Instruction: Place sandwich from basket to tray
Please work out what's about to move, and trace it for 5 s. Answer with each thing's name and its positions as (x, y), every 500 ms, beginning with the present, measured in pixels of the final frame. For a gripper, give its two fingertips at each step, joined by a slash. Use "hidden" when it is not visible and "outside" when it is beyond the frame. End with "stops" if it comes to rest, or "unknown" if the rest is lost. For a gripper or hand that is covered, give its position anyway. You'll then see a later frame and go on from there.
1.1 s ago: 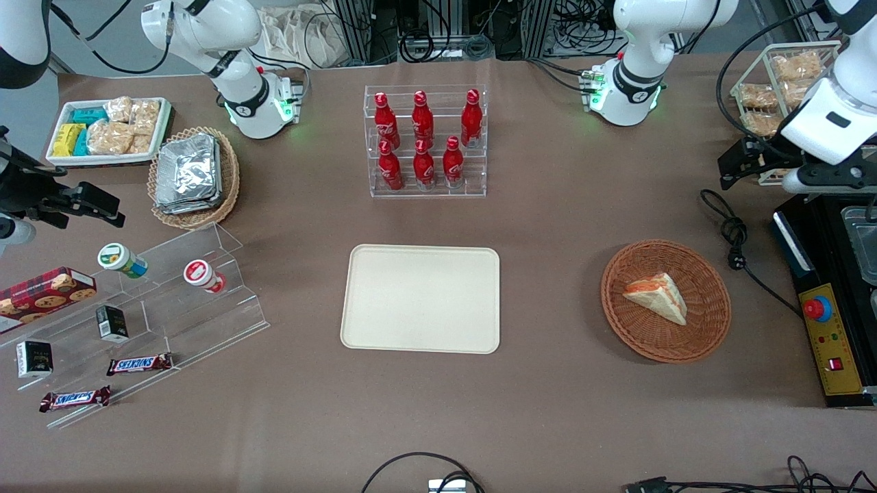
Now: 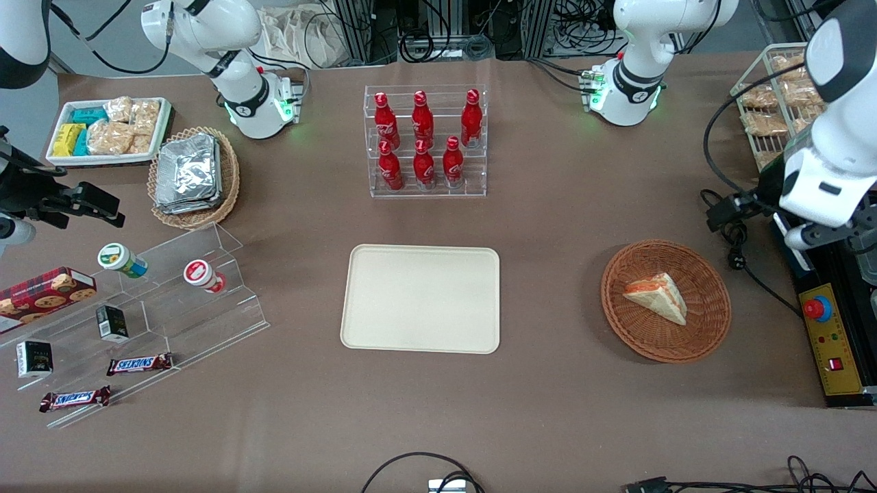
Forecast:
triangular sandwich: (659, 296) (659, 296) (659, 296) (660, 296) (662, 295) (665, 294) (671, 289) (697, 256) (633, 240) (557, 250) (488, 283)
gripper: (714, 226)/(763, 211) (695, 273)/(730, 243) (664, 305)/(686, 272) (653, 305)/(671, 273) (658, 311)/(674, 280) (661, 302)/(666, 291) (680, 286)/(685, 279) (709, 249)/(717, 245) (630, 219)/(639, 218) (558, 219)/(567, 219) (487, 263)/(494, 264)

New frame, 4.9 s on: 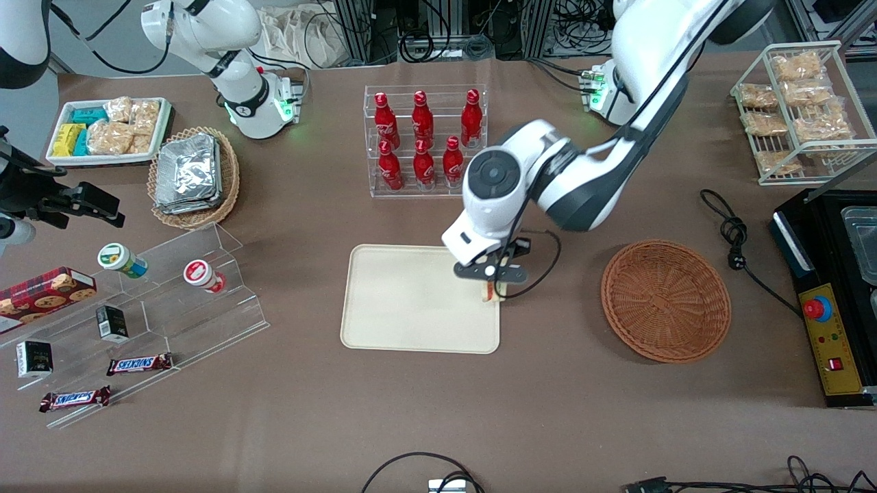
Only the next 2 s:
triangular sandwich: (491, 279) (477, 298) stops
gripper: (493, 256)/(500, 257) (477, 284)/(483, 284) (469, 291)/(485, 293) (472, 292)/(512, 291) (563, 278)/(612, 276)

